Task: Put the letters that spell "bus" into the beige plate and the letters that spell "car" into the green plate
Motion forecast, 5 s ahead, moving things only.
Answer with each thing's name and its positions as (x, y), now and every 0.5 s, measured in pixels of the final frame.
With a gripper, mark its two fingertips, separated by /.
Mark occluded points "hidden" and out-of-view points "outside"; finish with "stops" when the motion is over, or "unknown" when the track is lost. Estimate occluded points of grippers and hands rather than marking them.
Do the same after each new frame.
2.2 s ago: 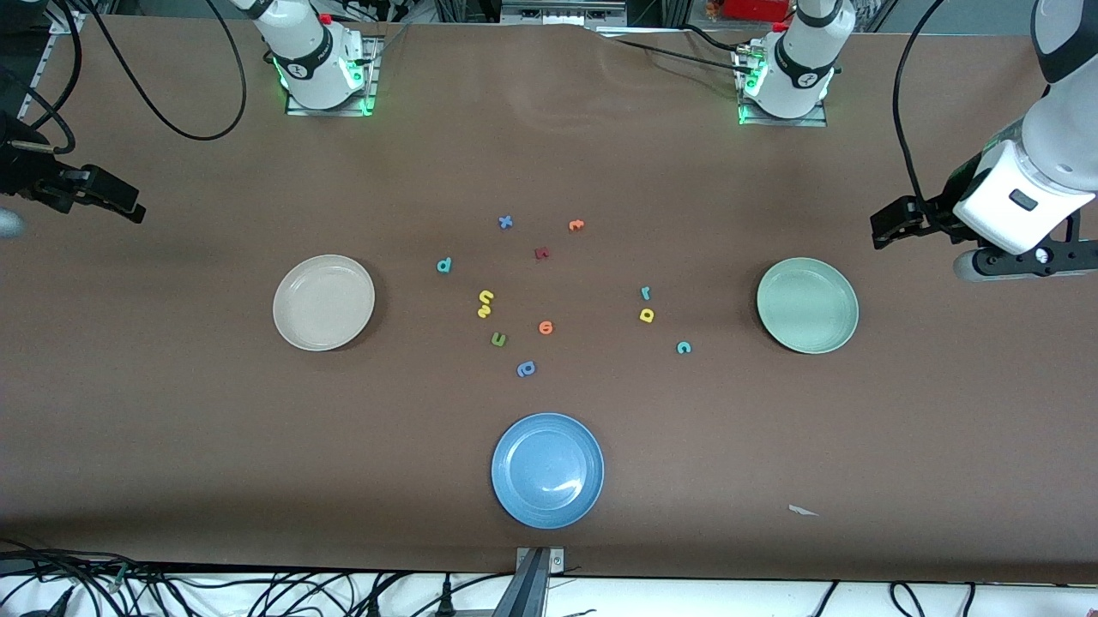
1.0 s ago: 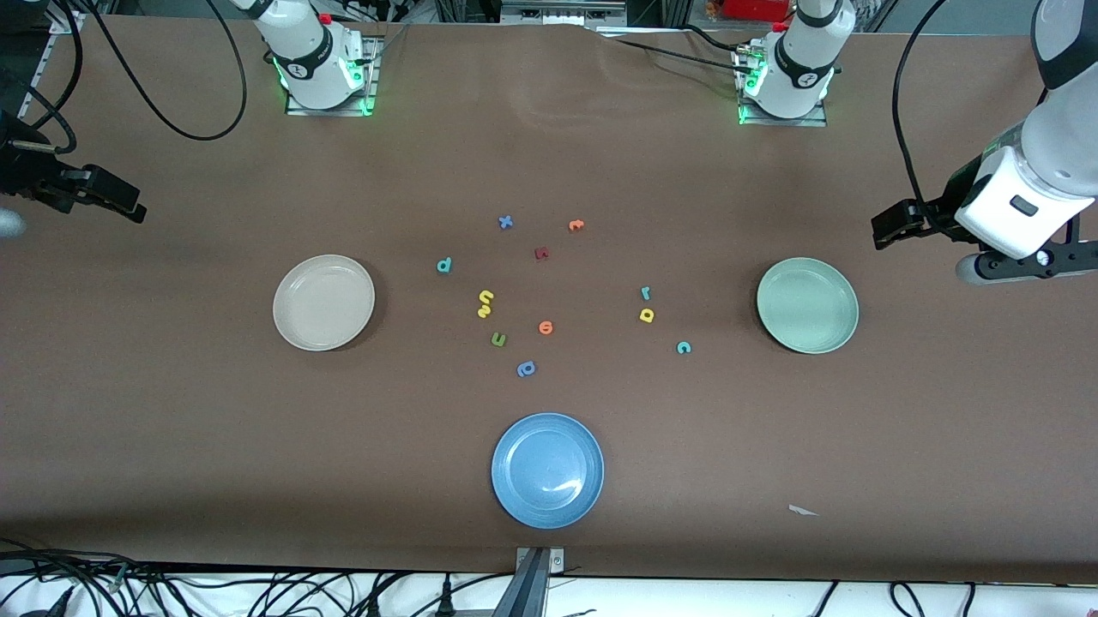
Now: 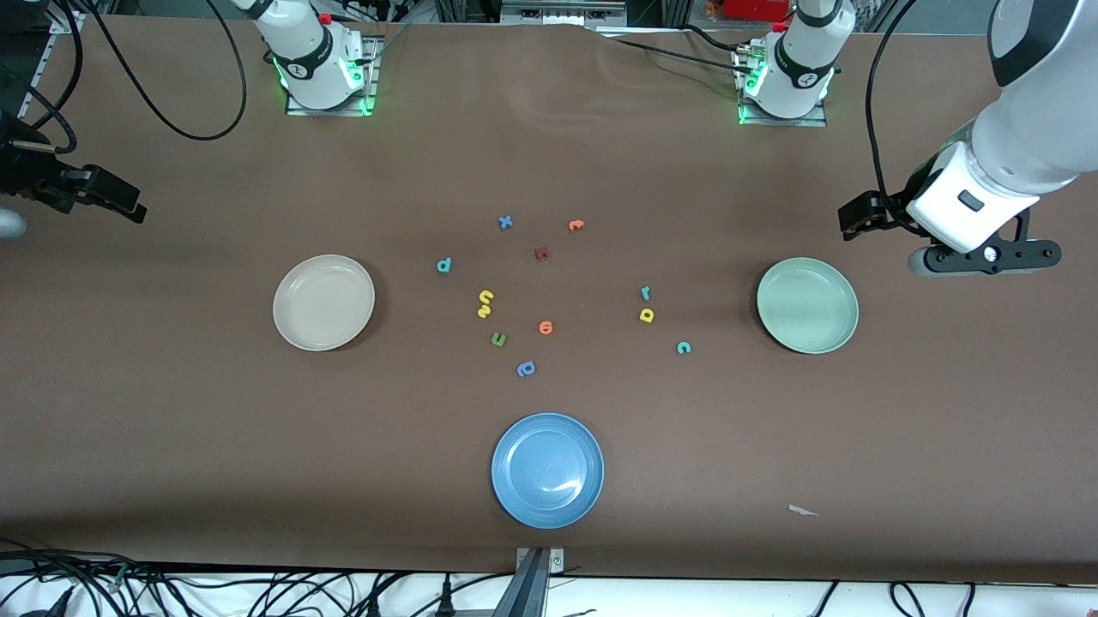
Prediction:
robot's left gripper: (848, 233)/(917, 229) (839, 230)/(908, 227) (822, 229)/(889, 224) (836, 229)/(903, 231) (852, 233)/(919, 233) (850, 235)/(915, 235) (769, 262)/(824, 258) (699, 312)/(745, 295) (664, 335)/(703, 316) (649, 334)/(687, 314) (630, 319)/(667, 303)
robot's right gripper: (75, 208)/(141, 217) (75, 208)/(141, 217) (75, 208)/(141, 217) (75, 208)/(141, 217) (75, 208)/(141, 217) (76, 207)/(142, 216) (87, 201)/(153, 209) (86, 201)/(152, 209) (87, 208)/(152, 216) (127, 225)/(191, 231) (283, 277)/(338, 287)

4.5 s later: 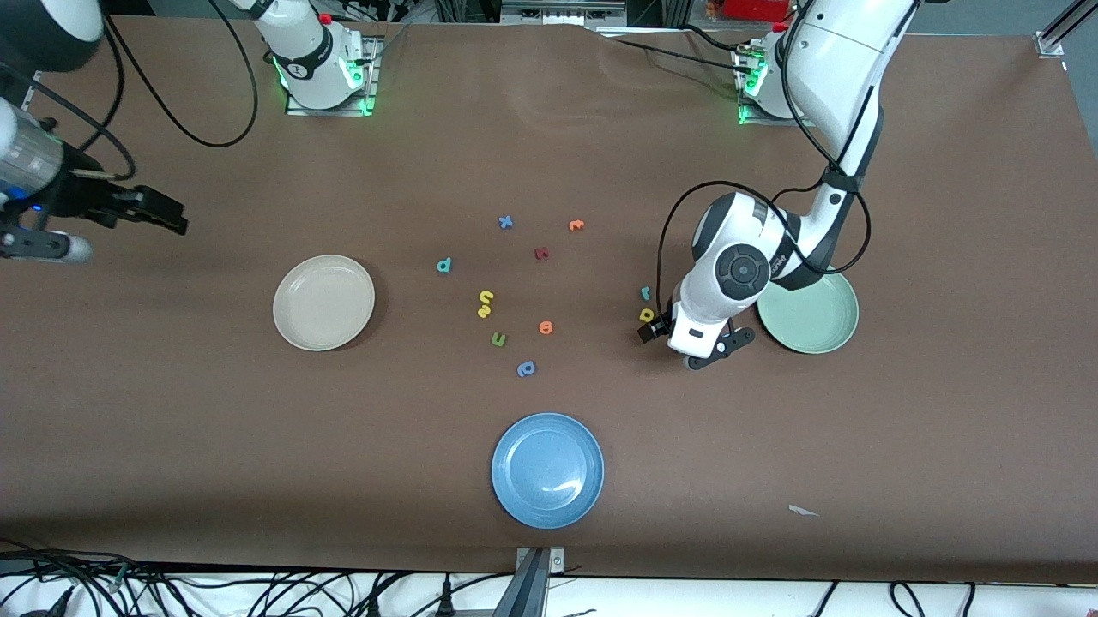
robot's left gripper: (649, 334)/(687, 314) (631, 320)/(669, 304) (633, 320)/(663, 307) (636, 320)/(658, 309) (637, 319)/(655, 311) (637, 319)/(653, 312) (638, 319)/(651, 313) (666, 321)/(680, 314) (760, 296)/(776, 291) (823, 300)/(839, 297) (807, 300)/(822, 298)
robot's right gripper: (117, 222)/(181, 229) (264, 272)/(320, 280) (429, 282)/(466, 299) (459, 294)/(484, 311) (465, 305)/(488, 323) (473, 310)/(491, 325) (476, 311)/(491, 323) (475, 316)/(482, 322) (381, 319)/(391, 324) (320, 314)/(329, 318) (316, 303)/(350, 316)

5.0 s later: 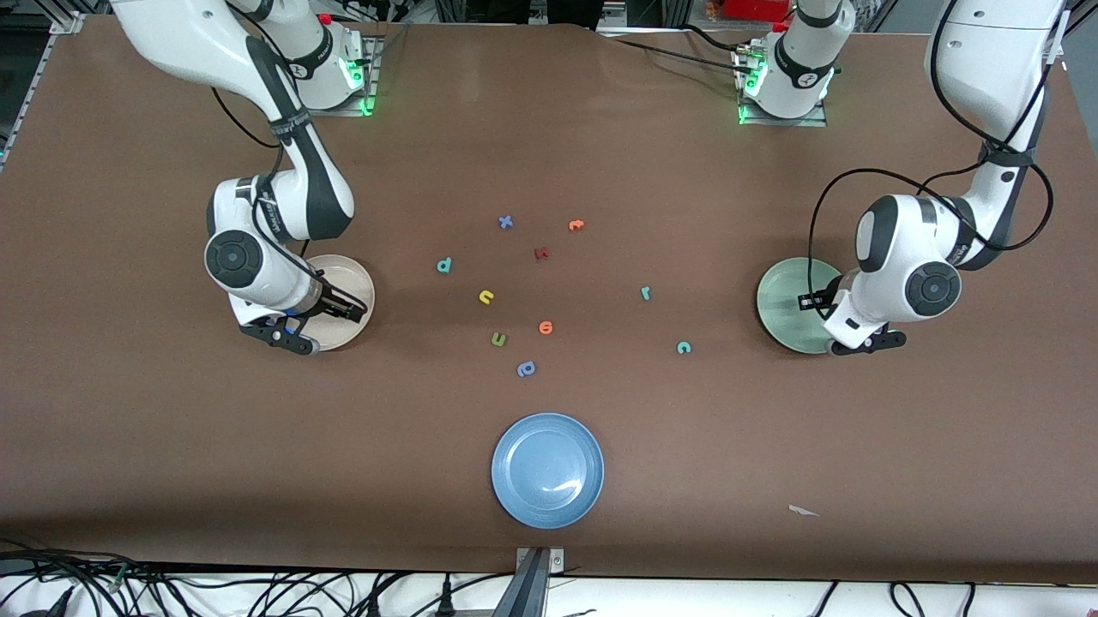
robot's left gripper: (807, 300)/(821, 298) (797, 304)/(831, 299) (758, 305)/(802, 295) (691, 342)/(727, 320) (677, 357)/(708, 330) (670, 359)/(701, 336) (673, 357)/(697, 340) (674, 356)/(694, 341) (677, 352)/(688, 344) (684, 347)/(694, 339) (764, 303)/(779, 299)
robot's right gripper: (316, 301)/(352, 315) (395, 286)/(432, 310) (458, 282)/(488, 307) (468, 290)/(489, 307) (470, 290)/(491, 307) (476, 289)/(492, 302) (481, 294)/(490, 301) (421, 293)/(433, 300) (318, 281)/(331, 285) (306, 268)/(346, 281) (367, 261)/(406, 279)

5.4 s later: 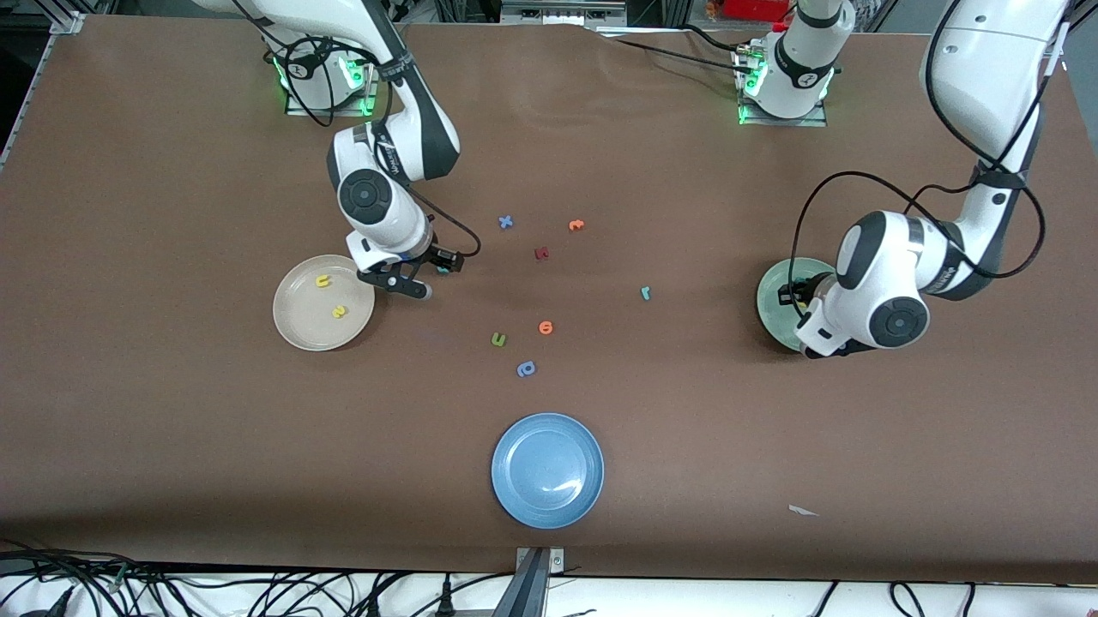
robot's left gripper: (792, 285)/(806, 282) (782, 283)/(804, 279) (752, 285)/(798, 275) (665, 273)/(707, 256) (629, 287)/(662, 271) (638, 303)/(667, 290) (636, 303)/(663, 290) (632, 297)/(655, 285) (634, 296)/(653, 286) stops
robot's right gripper: (415, 256)/(450, 267) (418, 262)/(447, 270) (425, 262)/(451, 269) (434, 265)/(451, 270) (408, 269)/(421, 272) (309, 283)/(323, 284) (296, 295)/(316, 299) (275, 299)/(322, 305) (200, 261)/(257, 266) (138, 219)/(201, 226) (94, 239)/(160, 242)

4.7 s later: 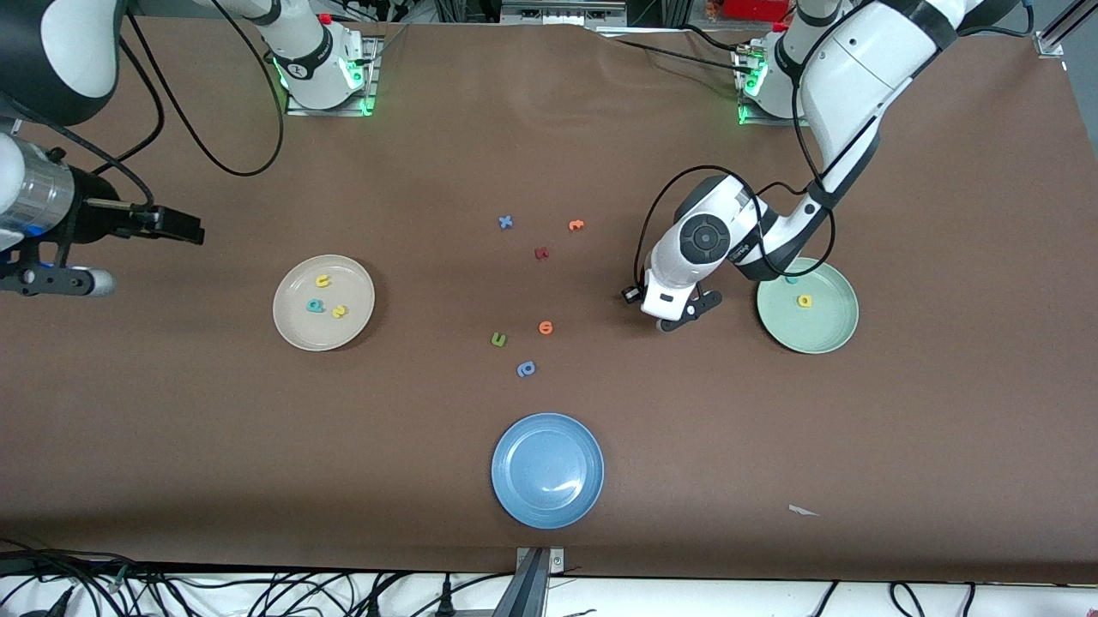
robot's left gripper: (639, 293)/(647, 289) (642, 296)/(649, 292) (698, 290)/(707, 285) (810, 281)/(820, 279) (822, 289)/(832, 287) (822, 302)/(858, 295) (868, 301)/(923, 288) (920, 296)/(981, 280) (932, 281)/(1005, 271) (962, 281)/(1024, 270) (921, 284)/(987, 279)
robot's right gripper: (131, 233)/(197, 238) (72, 215)/(140, 216) (82, 198)/(152, 198) (66, 197)/(134, 200) stops

